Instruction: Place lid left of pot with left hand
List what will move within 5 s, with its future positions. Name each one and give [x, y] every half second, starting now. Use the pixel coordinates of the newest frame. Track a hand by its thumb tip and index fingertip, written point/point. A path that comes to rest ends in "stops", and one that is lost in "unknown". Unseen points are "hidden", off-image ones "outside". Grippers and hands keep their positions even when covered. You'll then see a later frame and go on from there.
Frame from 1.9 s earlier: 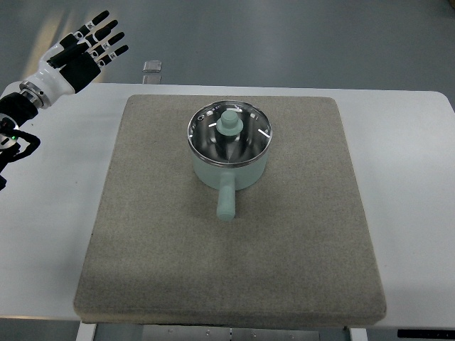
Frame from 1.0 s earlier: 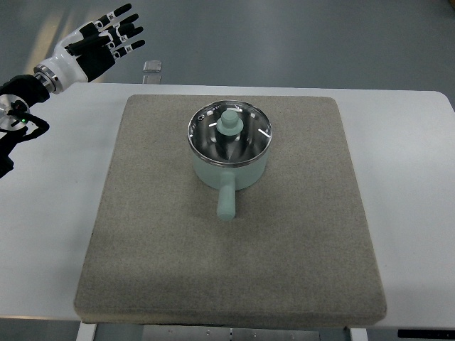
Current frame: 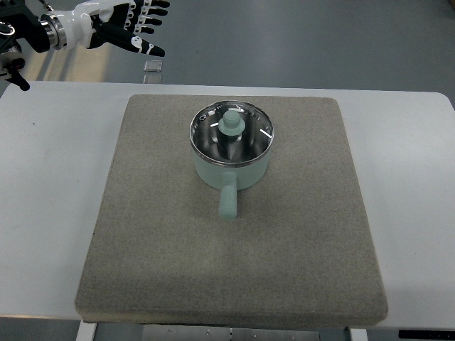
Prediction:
black and white robot hand: [164, 53]/[168, 4] [184, 92]/[215, 42] [200, 111]/[245, 68] [211, 126]/[260, 90] [214, 133]/[261, 101] [212, 134]/[253, 110] [214, 134]/[249, 116] [216, 132]/[246, 118] [217, 129]/[242, 119] [219, 127]/[240, 120] [222, 124]/[239, 119]

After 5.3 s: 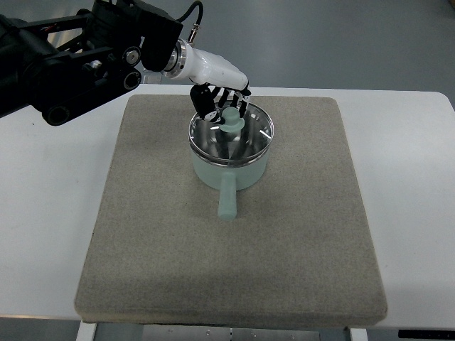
glass lid with mint green knob: [231, 129] [232, 122] [190, 83] [144, 111] [140, 141] [145, 150] stops
black and white robot hand: [223, 121]/[241, 117] [224, 113]/[242, 108] [180, 76]/[199, 67] [134, 104]/[150, 95] [131, 136]/[146, 126] [134, 146]/[154, 130] [132, 149]/[161, 122] [131, 143]/[162, 96] [123, 113]/[144, 77] [115, 84]/[126, 58] [100, 57]/[104, 37]

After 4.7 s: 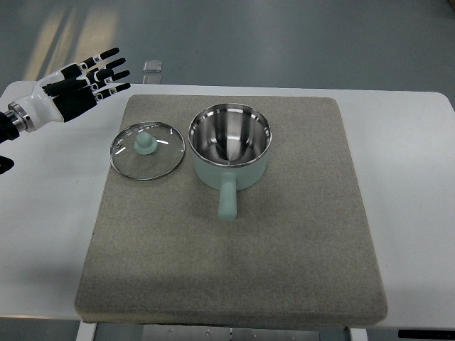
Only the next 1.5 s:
black and white robot hand: [112, 72]/[118, 50] [91, 48]/[95, 28] stops

